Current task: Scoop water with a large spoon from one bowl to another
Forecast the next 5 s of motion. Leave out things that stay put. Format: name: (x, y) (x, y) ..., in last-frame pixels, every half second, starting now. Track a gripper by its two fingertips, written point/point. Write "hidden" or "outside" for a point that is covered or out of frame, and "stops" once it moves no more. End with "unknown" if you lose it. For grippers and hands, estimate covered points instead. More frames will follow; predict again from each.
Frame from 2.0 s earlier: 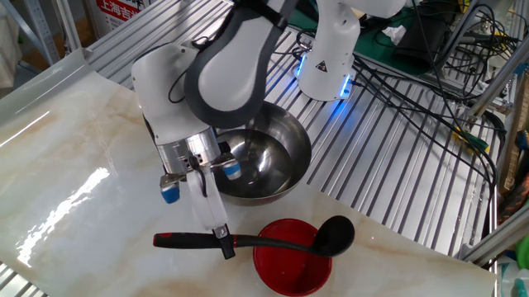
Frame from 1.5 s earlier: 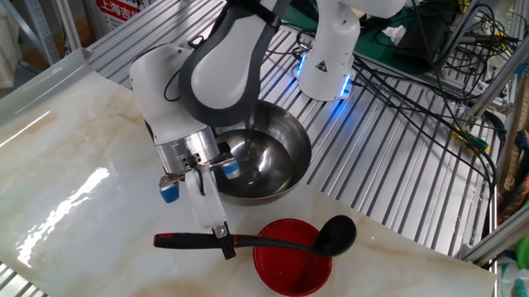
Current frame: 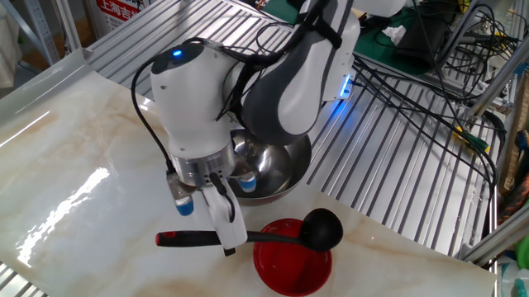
black ladle with red accents: (255, 234) (252, 229) (250, 225) (251, 220) (249, 208) (240, 184) (232, 168) (224, 156) (220, 151) (221, 154) (221, 156)
gripper: (226, 244)/(229, 251) (222, 239)/(226, 247) (221, 232)/(225, 240) (222, 228)/(226, 237) (223, 221)/(227, 230) (211, 194)/(216, 202) (203, 176)/(209, 183) (199, 166)/(205, 172) (198, 163)/(204, 169) (200, 166)/(206, 171) (201, 168)/(207, 174)

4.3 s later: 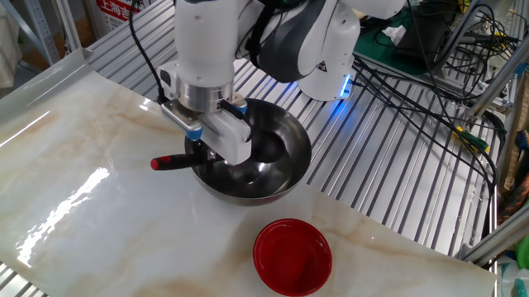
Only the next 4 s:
black ladle with red accents: (221, 153) (221, 155) (222, 157) (224, 158) (227, 159) (231, 161) stops
gripper: (200, 165)/(206, 170) (201, 168)/(207, 174) (201, 168)/(207, 174) (201, 168)/(207, 174) (201, 168)/(207, 174) (192, 159)/(217, 183) (195, 150)/(220, 176) (202, 146)/(228, 173) (206, 144)/(235, 170)

